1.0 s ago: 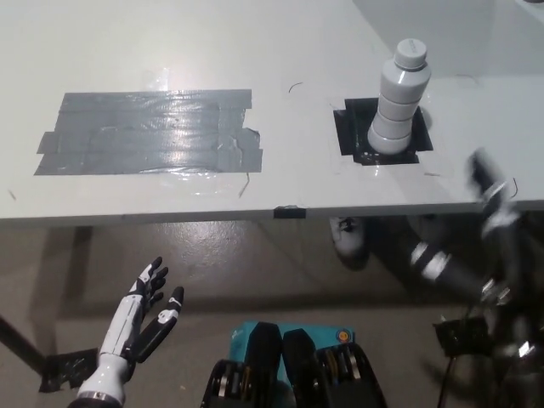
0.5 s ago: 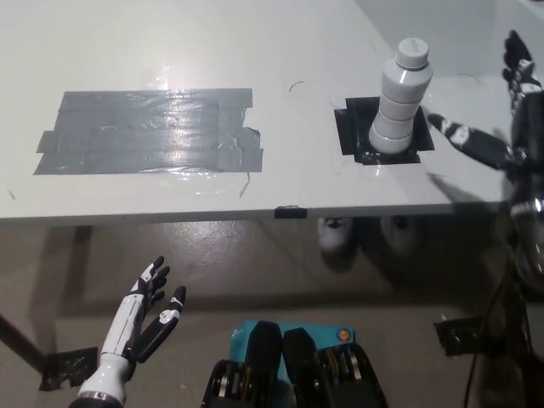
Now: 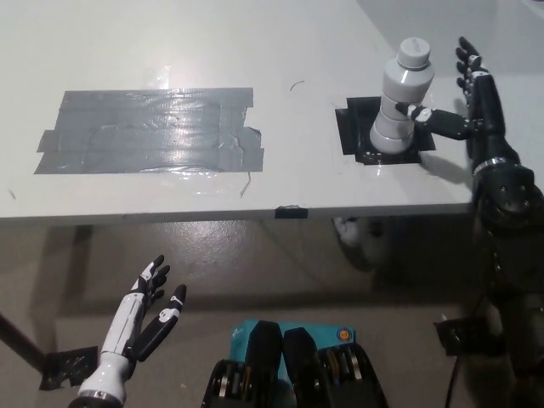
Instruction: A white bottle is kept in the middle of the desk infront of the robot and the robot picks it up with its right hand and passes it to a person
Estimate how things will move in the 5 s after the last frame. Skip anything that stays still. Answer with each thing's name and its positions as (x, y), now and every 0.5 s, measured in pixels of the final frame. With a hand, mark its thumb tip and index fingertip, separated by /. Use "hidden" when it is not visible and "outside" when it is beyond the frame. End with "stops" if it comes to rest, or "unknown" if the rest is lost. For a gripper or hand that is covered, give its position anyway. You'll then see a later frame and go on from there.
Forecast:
white bottle: (401, 98) (401, 98) (420, 89) (416, 73) (355, 20) (287, 42) (272, 59) (271, 59) (257, 13) hidden hidden
right robot hand: (398, 106)/(462, 38) (372, 123)/(422, 63) (394, 102)/(400, 87) (392, 79)/(392, 69) (333, 22)/(334, 9) (266, 58)/(272, 48) (252, 75)/(263, 64) (249, 76)/(262, 63) (252, 77)/(277, 25) (297, 93)/(332, 15) (344, 202)/(394, 132)

